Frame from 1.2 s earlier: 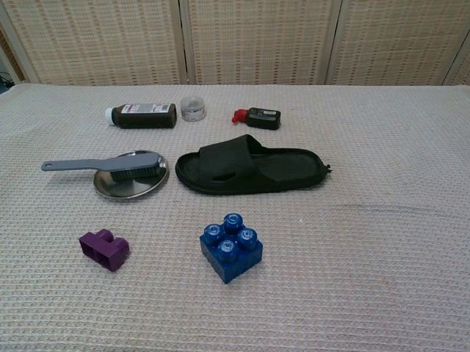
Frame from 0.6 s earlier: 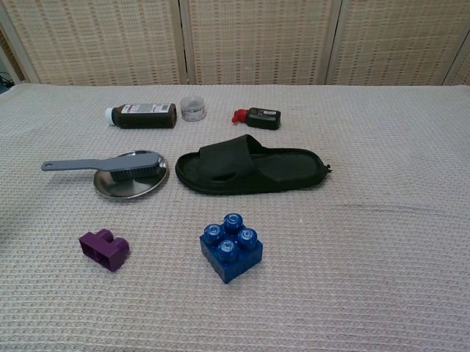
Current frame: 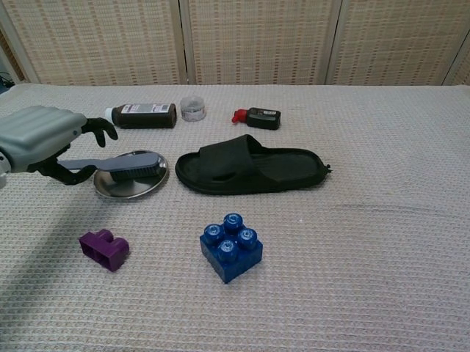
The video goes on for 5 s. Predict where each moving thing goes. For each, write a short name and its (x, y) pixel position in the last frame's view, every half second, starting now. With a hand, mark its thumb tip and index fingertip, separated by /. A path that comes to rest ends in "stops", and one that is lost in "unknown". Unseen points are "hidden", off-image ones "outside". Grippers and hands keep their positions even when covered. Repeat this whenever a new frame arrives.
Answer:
grey cleaning brush: (106, 166) (106, 166) (106, 166) (106, 166) (109, 163) (122, 152) (144, 134) (162, 130) (179, 141) (190, 147) (190, 147)
left robot hand: (94, 168)/(115, 138) (106, 170)/(125, 139) (111, 176)/(132, 146) (113, 178)/(134, 151) (118, 176)/(136, 150) (131, 164)/(146, 138) (151, 145)/(166, 119) (167, 141)/(184, 115) (185, 153)/(201, 127) (196, 160)/(213, 134) (195, 160)/(214, 134)
right robot hand: outside outside outside outside outside outside (404, 173)/(357, 137) (333, 185)/(293, 160) (330, 197)/(289, 173) (331, 197)/(290, 173) (334, 196)/(292, 173)

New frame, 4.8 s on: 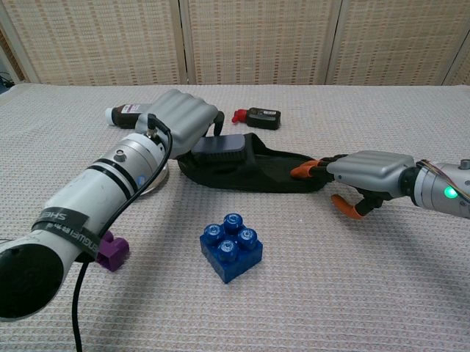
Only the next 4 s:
grey cleaning brush: (193, 147) (186, 145) (205, 150) (188, 144) (181, 150) (134, 160) (123, 164) (119, 165) (119, 165)
left robot hand: (198, 161)/(217, 135) (191, 160)/(209, 133) (209, 164)/(228, 137) (193, 159)/(211, 131) (186, 164)/(204, 137) (140, 172)/(157, 147) (121, 171)/(136, 151) (116, 165)/(134, 142) outside
right robot hand: (333, 197)/(292, 173) (335, 196)/(293, 173) (333, 197)/(292, 175) (335, 194)/(294, 168) (342, 180)/(298, 140) (352, 149)/(304, 91) (350, 158)/(299, 100) (358, 156)/(307, 97) (428, 149)/(386, 91)

